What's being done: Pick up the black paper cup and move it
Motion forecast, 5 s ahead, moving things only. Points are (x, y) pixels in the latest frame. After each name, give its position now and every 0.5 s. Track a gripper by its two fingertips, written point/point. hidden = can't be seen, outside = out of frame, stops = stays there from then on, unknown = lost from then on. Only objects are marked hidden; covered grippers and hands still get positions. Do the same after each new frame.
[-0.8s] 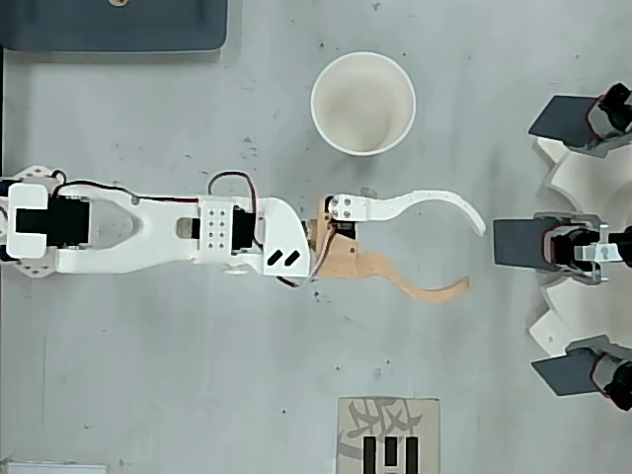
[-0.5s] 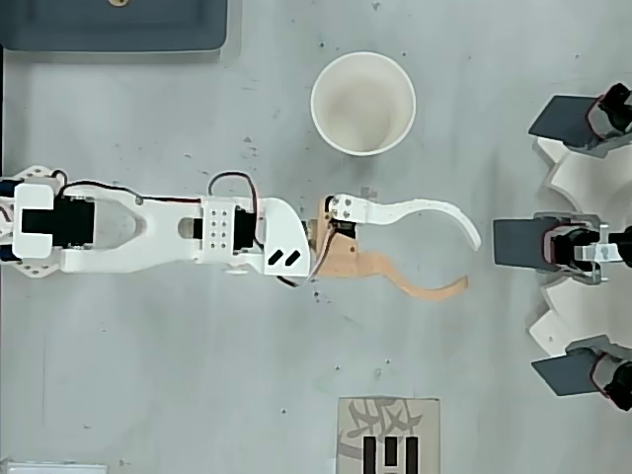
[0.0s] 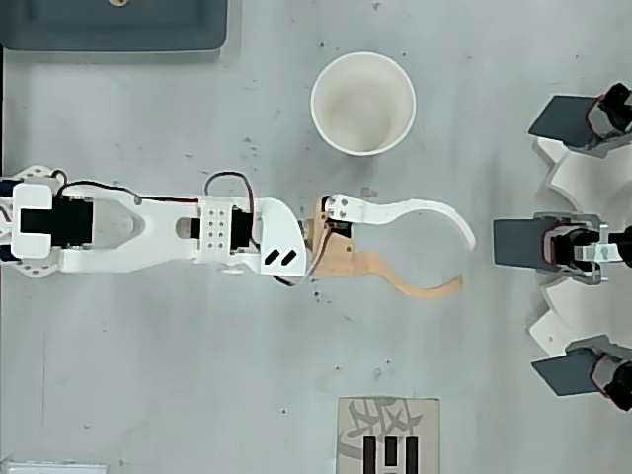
gripper: (437, 245)/(437, 242) (400, 248)/(400, 244) (360, 246)/(360, 239) (327, 245)/(329, 220) (319, 204)/(315, 161) (289, 181)/(278, 117) (282, 166)/(266, 99) (306, 163)/(291, 98) (334, 152)/(319, 89) (361, 135)/(344, 74) (372, 124)/(354, 65)

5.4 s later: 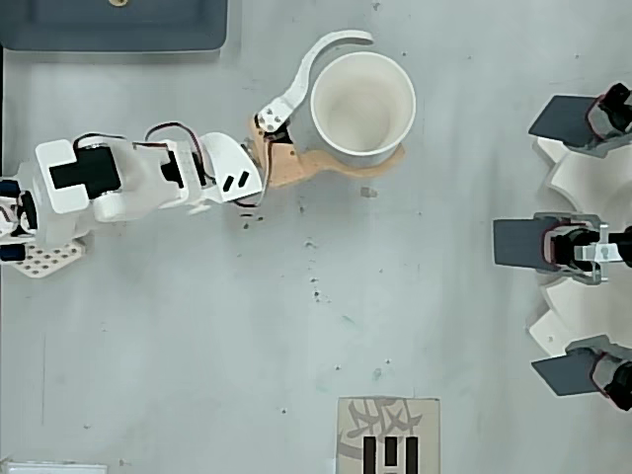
paper cup: (362, 105) (363, 109) (364, 115) (357, 116) (333, 124) (305, 148) (283, 180) (287, 228) (332, 253) (378, 262) (413, 257)
gripper: (372, 124)/(357, 76) (373, 124)/(365, 97) (371, 120)/(367, 107) (371, 119)/(368, 107) (341, 128)/(338, 116) (312, 152)/(308, 140) (296, 183)/(294, 171) (298, 229)/(298, 217) (333, 253)/(334, 242) (383, 260)/(384, 249) (414, 254)/(415, 243)

